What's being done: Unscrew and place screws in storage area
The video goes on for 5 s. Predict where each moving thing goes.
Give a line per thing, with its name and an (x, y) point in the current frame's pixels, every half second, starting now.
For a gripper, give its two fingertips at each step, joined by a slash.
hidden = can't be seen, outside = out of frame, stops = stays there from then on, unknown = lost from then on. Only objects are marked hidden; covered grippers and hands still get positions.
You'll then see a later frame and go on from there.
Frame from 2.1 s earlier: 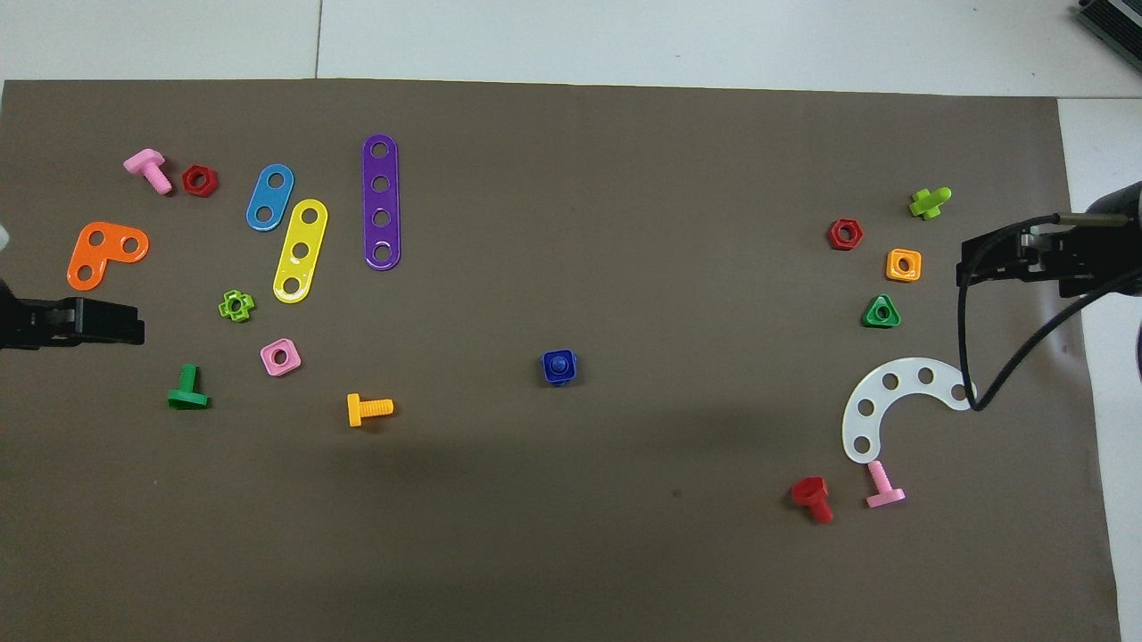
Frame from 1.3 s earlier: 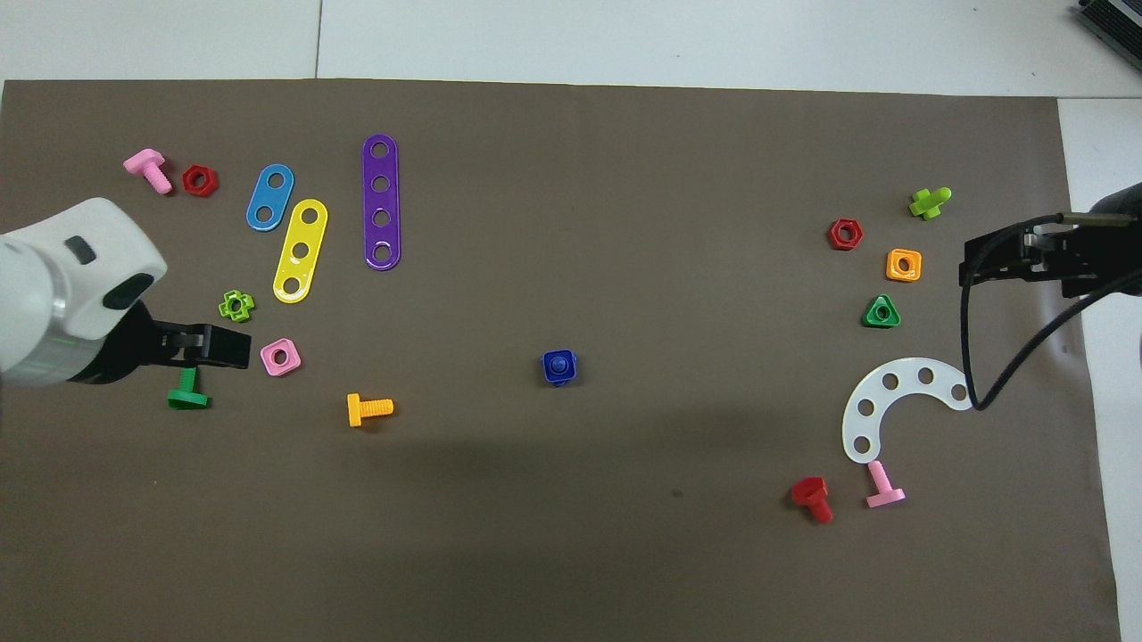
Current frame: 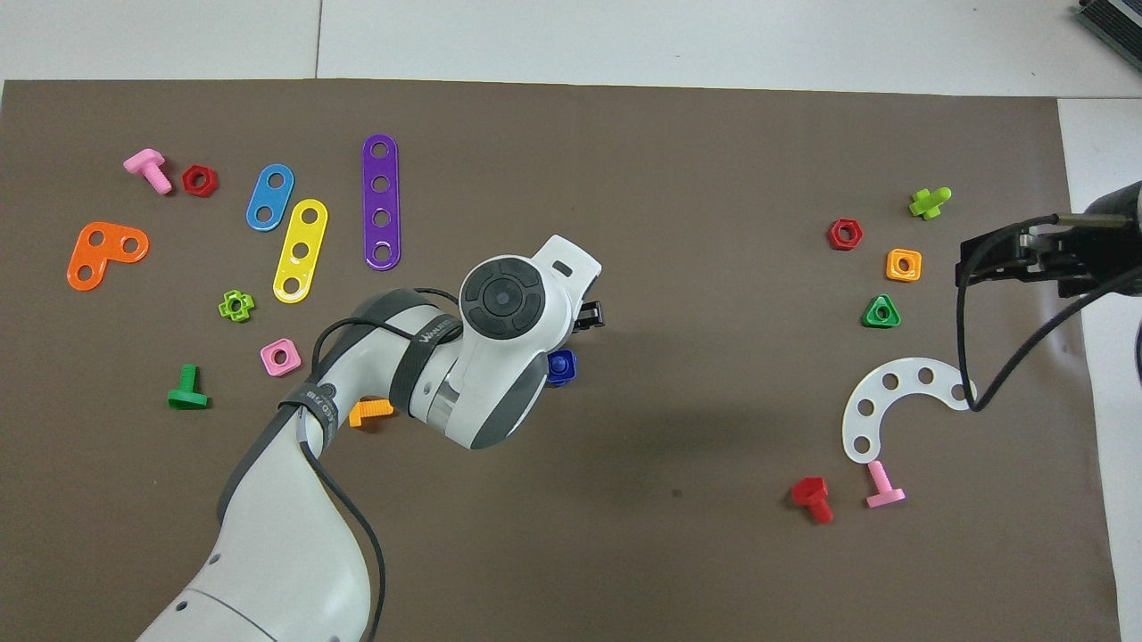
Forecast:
blue square nut: (559, 366) (559, 366) (559, 366) (559, 366) hidden (525, 319) (383, 291) (362, 341) stops
robot's left gripper: (578, 322)/(523, 331) (572, 337)/(521, 343) (576, 349)/(533, 353) (576, 360)/(536, 363) (570, 359)/(539, 362) (523, 302)/(490, 309) (382, 278)/(350, 280) (375, 339)/(345, 338) (363, 330)/(299, 324) (220, 317)/(146, 314) (141, 379)/(59, 382)
robot's right gripper: (1061, 285)/(963, 275) (1061, 285)/(963, 275) (1061, 285)/(963, 275) (1061, 285)/(963, 275) (1061, 285)/(963, 275) (1063, 285)/(965, 275) (1058, 285)/(961, 276) (916, 286)/(824, 285) (705, 312)/(627, 313) (624, 323)/(558, 325) (598, 355)/(541, 360)

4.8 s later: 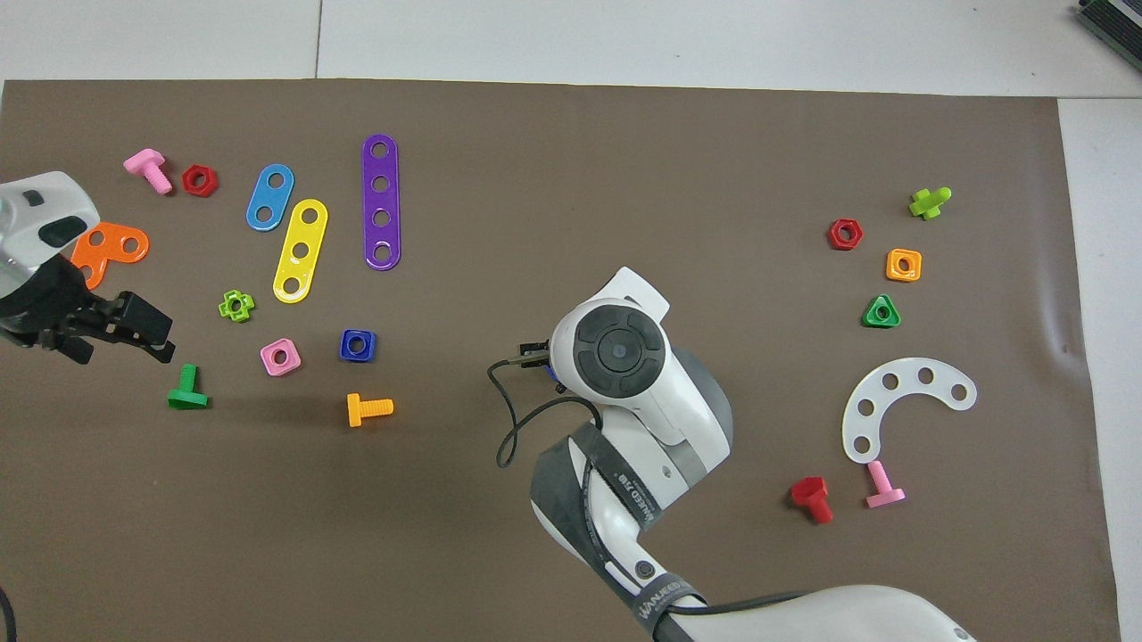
blue screw with triangular head: (557, 364) hidden hidden hidden hidden (746, 282) (789, 278) (816, 285) stops
robot's left gripper: (160, 349)/(81, 350) (110, 383)/(18, 391) (91, 320)/outside (88, 297)/outside (86, 284)/outside (85, 272)/outside (87, 281)/outside (79, 293)/outside (69, 294)/outside stops
robot's right gripper: (607, 346)/(547, 351) (591, 361)/(540, 367) (579, 361)/(547, 364) (565, 356)/(544, 358) (567, 353)/(554, 353) (693, 286)/(680, 284) (806, 269)/(793, 267) (837, 278)/(824, 276) (865, 276)/(817, 268) (945, 265)/(865, 252) (1028, 284)/(932, 273)

